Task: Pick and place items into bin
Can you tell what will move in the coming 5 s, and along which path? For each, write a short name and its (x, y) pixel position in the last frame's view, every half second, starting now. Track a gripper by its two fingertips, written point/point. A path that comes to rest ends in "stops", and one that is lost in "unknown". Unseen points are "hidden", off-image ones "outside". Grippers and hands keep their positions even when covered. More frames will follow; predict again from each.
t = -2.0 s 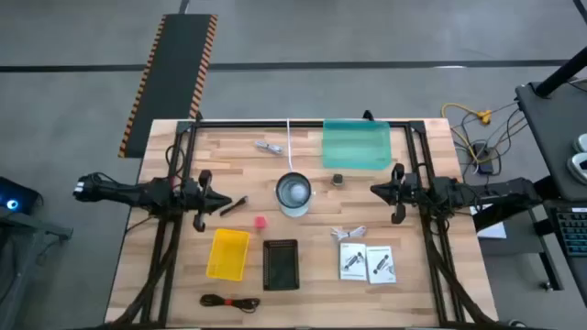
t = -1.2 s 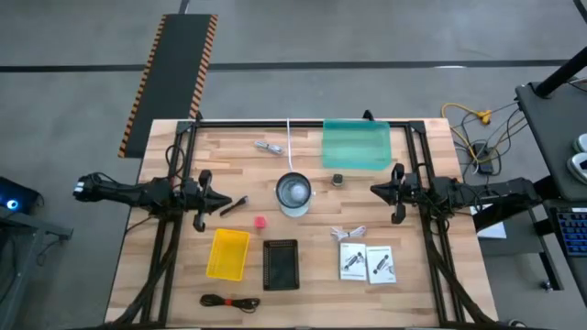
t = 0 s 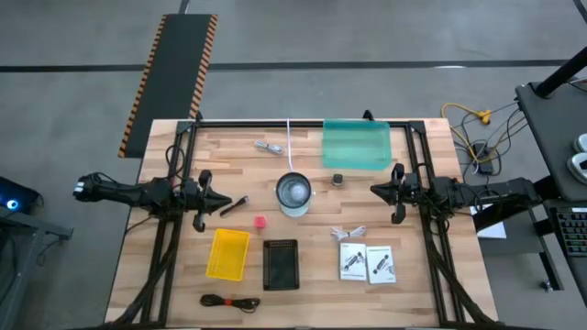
white bundled cable: (348, 233) (348, 233) (348, 233) (348, 233) (348, 233) (348, 233) (348, 233) (348, 233) (348, 233) (345, 219) (340, 196)
robot's left gripper: (231, 202)/(231, 202) (231, 202)/(231, 202) (231, 202)/(231, 202) (231, 202)/(231, 202) (228, 195)/(228, 195) (223, 181)/(222, 185) (216, 166)/(214, 175) stops
robot's right gripper: (369, 188)/(369, 188) (369, 188)/(369, 188) (369, 188)/(369, 188) (369, 188)/(369, 188) (372, 185)/(372, 184) (375, 175)/(375, 174) (365, 198)/(367, 186) (354, 226)/(355, 214) (355, 238)/(354, 226) (354, 236)/(353, 229) (343, 204)/(343, 204)

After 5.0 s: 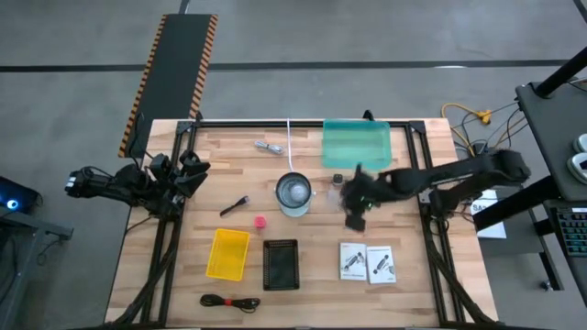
white bundled cable: (340, 196) (360, 138) (342, 150) stops
black charger plug: (338, 180) (338, 180) (338, 180) (338, 180) (338, 180) hidden hidden hidden hidden (327, 188) (312, 206)
robot's left gripper: (216, 167)/(213, 176) (216, 167)/(213, 176) (216, 167)/(213, 176) (218, 169)/(215, 178) (218, 169)/(215, 178) (218, 169)/(215, 178) (218, 169)/(215, 178) (218, 169)/(215, 178) (218, 170)/(216, 178) (219, 170)/(217, 178) (226, 174)/(224, 182)
robot's right gripper: (343, 204)/(343, 204) (357, 145)/(358, 145) (351, 137)/(356, 135) (334, 170)/(335, 161) (334, 195)/(334, 181) (332, 192)/(333, 179) (335, 186)/(336, 171) (336, 187)/(337, 175) (335, 184)/(336, 178) (328, 184)/(328, 178) (316, 216)/(314, 208)

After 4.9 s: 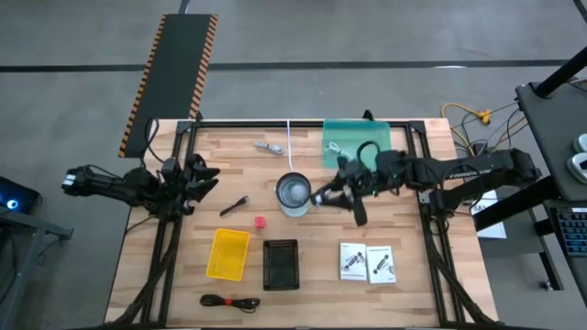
black charger plug: (316, 200) (299, 232) (289, 256) (288, 265) (287, 274) stops
pink charger plug: (260, 222) (260, 222) (260, 222) (260, 222) (260, 222) (260, 222) (260, 222) (260, 222) (263, 223) (266, 223) (271, 233)
robot's left gripper: (225, 173)/(223, 182) (226, 174)/(224, 182) (225, 171)/(223, 179) (225, 171)/(224, 179) (240, 189)/(238, 196) (259, 211)/(259, 220) (258, 218)/(258, 229) (260, 216)/(260, 233) (263, 216)/(263, 233) (264, 220)/(264, 228) (280, 238)/(277, 246)
robot's right gripper: (319, 204)/(317, 196) (302, 246)/(300, 238) (285, 255)/(283, 247) (285, 259)/(281, 243) (290, 242)/(288, 228) (299, 231)/(298, 217) (300, 231)/(298, 217) (299, 228)/(298, 214) stops

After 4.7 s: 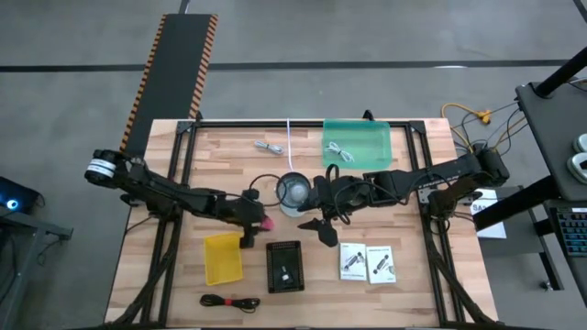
pink charger plug: (267, 224) (273, 239) (279, 254) (283, 263) stops
small black cable: hidden hidden hidden (234, 205) (234, 205) (235, 206) (250, 190) (266, 177) (285, 173) (293, 170) (293, 168)
robot's left gripper: (271, 222)/(270, 230) (279, 248)/(275, 257) (282, 249)/(278, 261) (267, 211)/(267, 226) (234, 201)/(239, 209) (232, 208)/(233, 211) (254, 194)/(254, 195) (265, 173)/(265, 173) (287, 174)/(287, 174) (292, 171)/(292, 171) (291, 170)/(291, 173)
robot's right gripper: (298, 226)/(298, 212) (298, 226)/(297, 212) (299, 226)/(298, 212) (299, 225)/(298, 211) (298, 221)/(297, 206) (298, 221)/(297, 206) (296, 213)/(297, 200) (283, 189)/(285, 171) (280, 170)/(287, 151) (283, 164)/(286, 155) (289, 154)/(290, 153)

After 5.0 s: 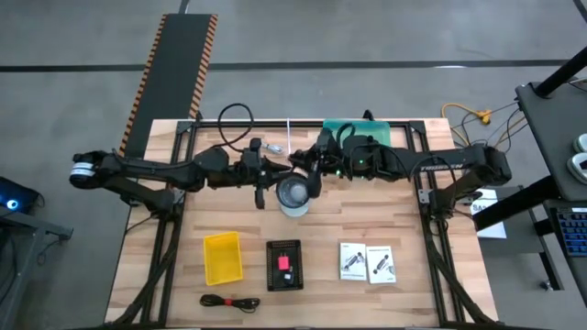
small black cable: (293, 168) hidden hidden hidden (343, 158) stops
grey bundled cable: (269, 147) (269, 147) (269, 147) (269, 147) (269, 147) (269, 147) (268, 147) (267, 143) (270, 119) (289, 93) (298, 86)
robot's left gripper: (291, 170)/(291, 173) (282, 159)/(285, 173) (273, 141)/(278, 150) (270, 133)/(276, 140) (267, 140)/(270, 149) (260, 139)/(263, 149) (261, 142)/(262, 151) (257, 144)/(257, 145) (267, 122)/(267, 122) (287, 97)/(287, 97) (296, 93)/(297, 94)
robot's right gripper: (289, 154)/(290, 153) (325, 133)/(326, 132) (350, 127)/(352, 126) (348, 130)/(355, 122) (349, 129)/(356, 120) (349, 129)/(356, 120) (349, 129)/(356, 120) (349, 129)/(356, 120) (324, 125)/(329, 116) (310, 92)/(313, 82) (304, 93)/(309, 79)

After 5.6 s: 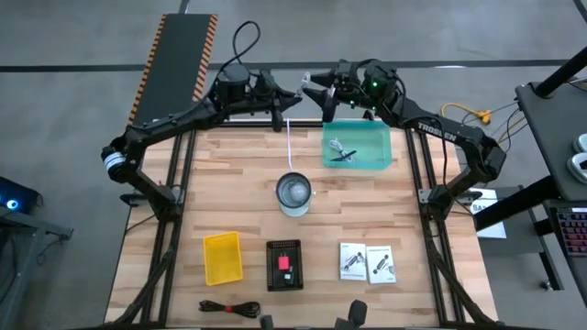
grey bundled cable: (303, 86) (312, 91) (322, 97) (330, 106) (335, 120) (341, 135) (344, 144) hidden hidden hidden hidden
robot's left gripper: (301, 96)/(301, 97) (302, 98)/(302, 99) (299, 95)/(303, 105) (281, 122)/(286, 133) (276, 130)/(281, 140) (278, 148)/(279, 157) (259, 199)/(254, 212) (215, 267)/(209, 286) (202, 305)/(197, 326) (215, 311)/(211, 328) (217, 306)/(214, 324)
robot's right gripper: (303, 88)/(307, 78) (304, 86)/(306, 82) (311, 87)/(311, 87) (348, 113)/(348, 113) (357, 121)/(359, 119) (356, 124)/(361, 120) (348, 131)/(352, 128) (338, 138)/(342, 134) stops

